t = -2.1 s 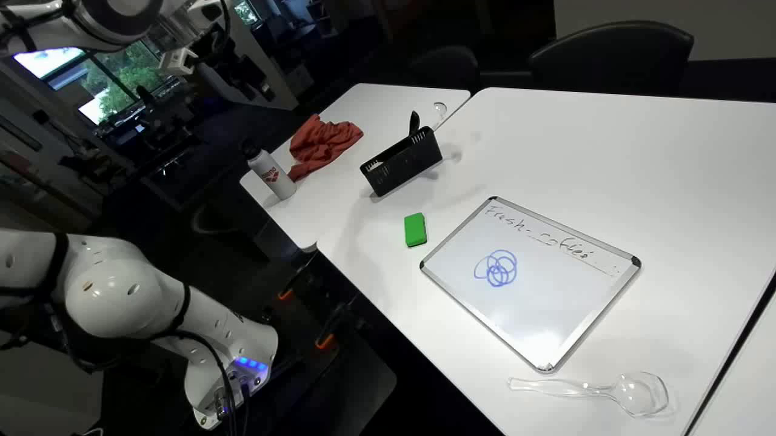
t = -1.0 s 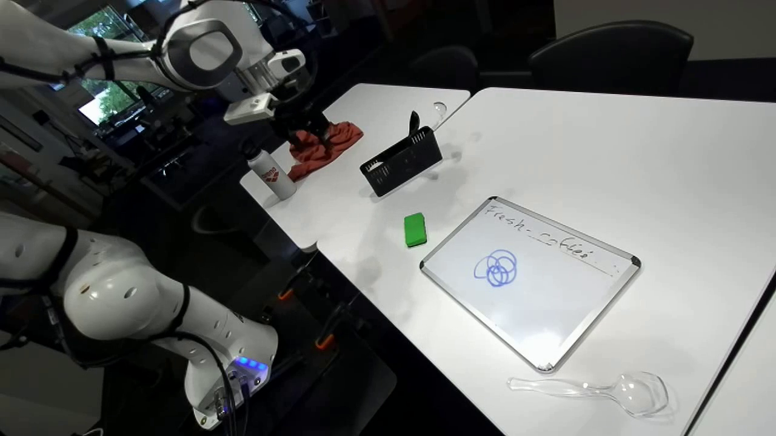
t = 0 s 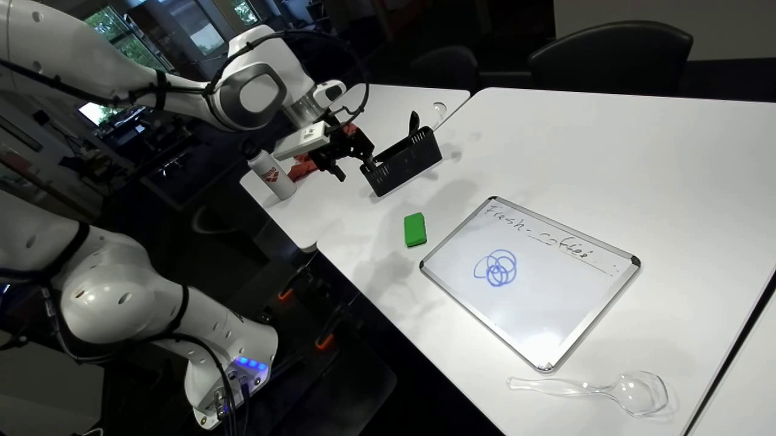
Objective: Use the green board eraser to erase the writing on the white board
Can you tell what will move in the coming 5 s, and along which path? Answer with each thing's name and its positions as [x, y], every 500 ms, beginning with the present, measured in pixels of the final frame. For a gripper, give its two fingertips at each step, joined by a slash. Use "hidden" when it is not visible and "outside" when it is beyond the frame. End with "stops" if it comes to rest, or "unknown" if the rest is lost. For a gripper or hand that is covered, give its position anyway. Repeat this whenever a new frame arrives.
gripper: [373, 169]/[345, 178] [403, 190]/[374, 203] [405, 194]/[376, 206] [409, 203]/[379, 215] [419, 212]/[389, 223] [423, 218]/[394, 228] [425, 222]/[396, 232] [426, 222]/[399, 233] [428, 219]/[401, 231] stops

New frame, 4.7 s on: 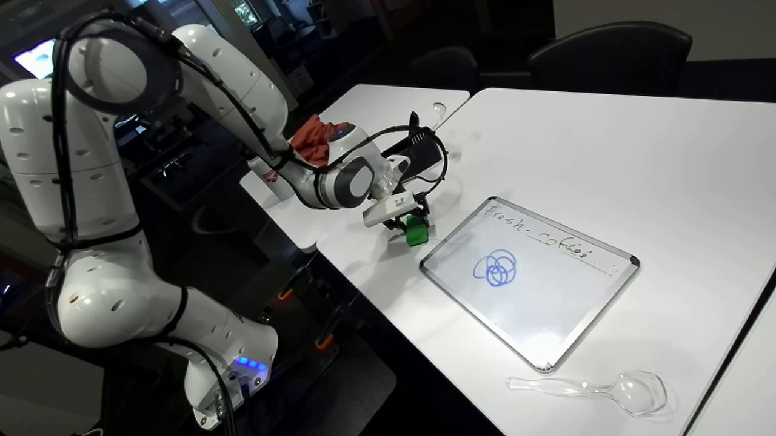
green board eraser: [417, 229] [417, 229] [417, 229] [419, 228] [423, 224] [435, 232] [452, 248] [465, 257] [477, 256] [486, 262] [495, 272]
gripper: [426, 223]/[409, 231] [431, 219]/[404, 230] [432, 220]/[406, 230] [430, 223]/[413, 229] [430, 221]/[414, 227] [444, 218]/[426, 223] [465, 244]/[445, 243] [478, 254]/[458, 251] [489, 254]/[469, 249] [496, 256]/[477, 248] [504, 266]/[484, 256]

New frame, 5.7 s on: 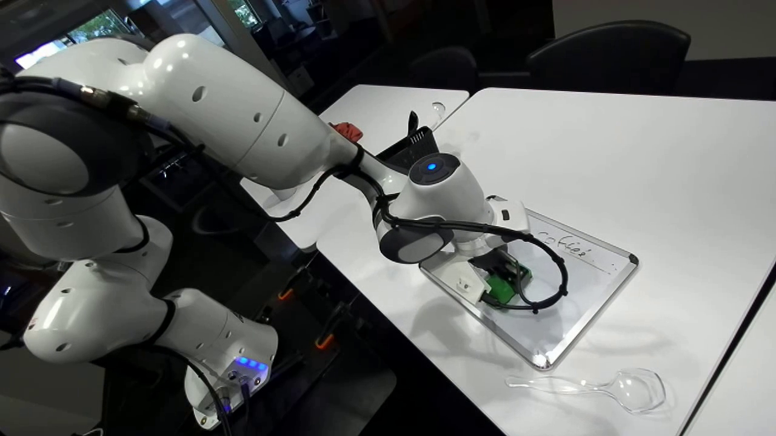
green board eraser: [506, 286] [492, 274] [479, 262] [467, 252] [473, 270] [460, 263] [424, 229] [400, 212] [403, 218] [407, 228] [407, 228]
gripper: [518, 290]/[498, 278] [511, 276]/[491, 266] [484, 249]/[465, 242] [478, 252]/[460, 245] [483, 272]/[466, 264] [482, 275]/[464, 267] [433, 219]/[416, 220] [406, 208]/[389, 212] [411, 210]/[396, 217] [417, 211]/[392, 223] [415, 197]/[391, 210]

